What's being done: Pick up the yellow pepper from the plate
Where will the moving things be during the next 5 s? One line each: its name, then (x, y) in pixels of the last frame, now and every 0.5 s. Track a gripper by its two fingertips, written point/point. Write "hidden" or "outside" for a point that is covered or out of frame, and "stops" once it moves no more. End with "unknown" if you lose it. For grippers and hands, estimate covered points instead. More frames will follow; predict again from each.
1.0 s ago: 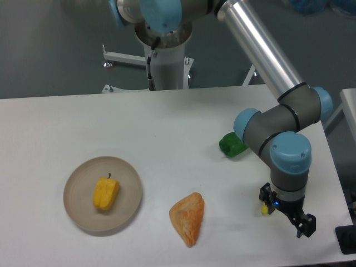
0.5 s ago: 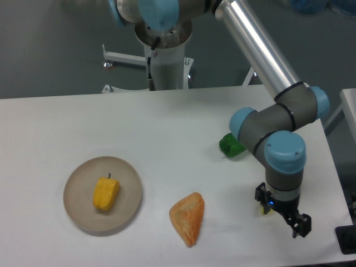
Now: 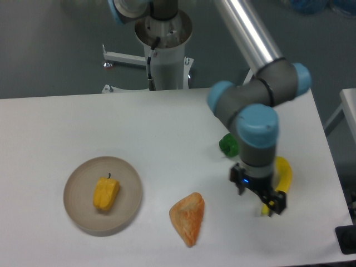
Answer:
yellow pepper: (106, 194) (106, 194) (106, 194) (106, 194) (105, 194) (102, 194) (103, 194) (140, 189) (185, 182) (198, 189) (198, 192)
gripper: (277, 215)/(249, 195) (203, 184)/(175, 171) (135, 175)/(105, 168) (120, 182)/(91, 175) (117, 186)/(88, 178) (112, 188)/(94, 183) (109, 188)/(98, 184) (145, 185)/(135, 180) (198, 178)/(188, 171) (209, 187)/(200, 179) (208, 190)/(199, 182)

